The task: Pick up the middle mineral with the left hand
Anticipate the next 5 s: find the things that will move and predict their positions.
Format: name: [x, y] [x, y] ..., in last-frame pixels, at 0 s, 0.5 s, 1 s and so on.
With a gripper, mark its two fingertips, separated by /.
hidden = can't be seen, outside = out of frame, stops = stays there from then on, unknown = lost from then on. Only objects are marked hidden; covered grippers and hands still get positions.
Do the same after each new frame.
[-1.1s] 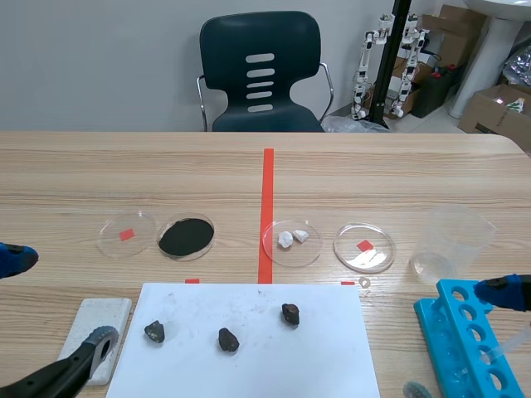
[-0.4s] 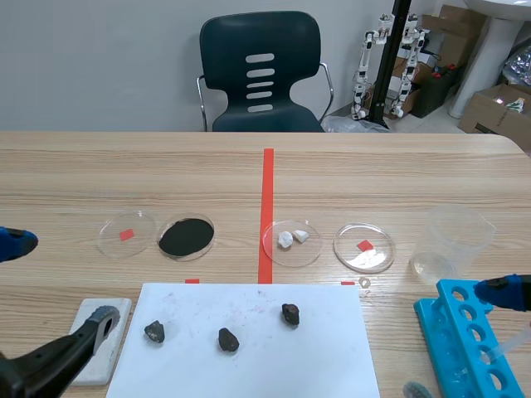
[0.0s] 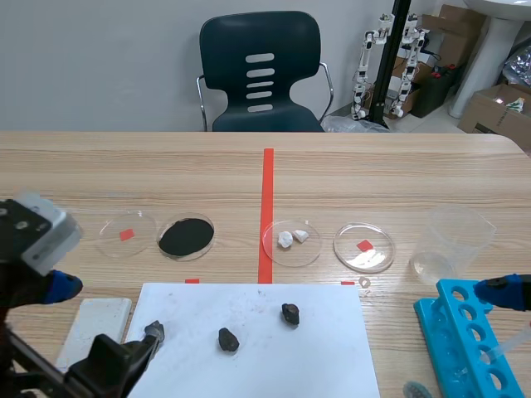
dark mineral rock: [228, 340] [228, 340] [228, 340] hidden hidden hidden hidden hidden hidden hidden [112, 274]
robot's left gripper: [81, 296]/[153, 337] [120, 352]/[201, 362] [185, 312]/[264, 320] [198, 327]/[272, 337] [201, 334]/[273, 345] [210, 339]/[250, 345] [224, 338]/[245, 341] [229, 337]/[241, 338] [185, 287]/[197, 288] [112, 242]/[126, 245] [106, 271]/[119, 279]

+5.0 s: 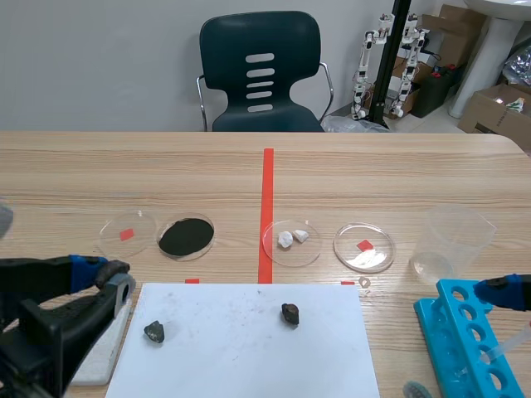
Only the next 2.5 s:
dark mineral rock: [112, 274] [122, 285] stops
robot's left gripper: [106, 271]/[119, 279] [116, 283]/[129, 292] stops

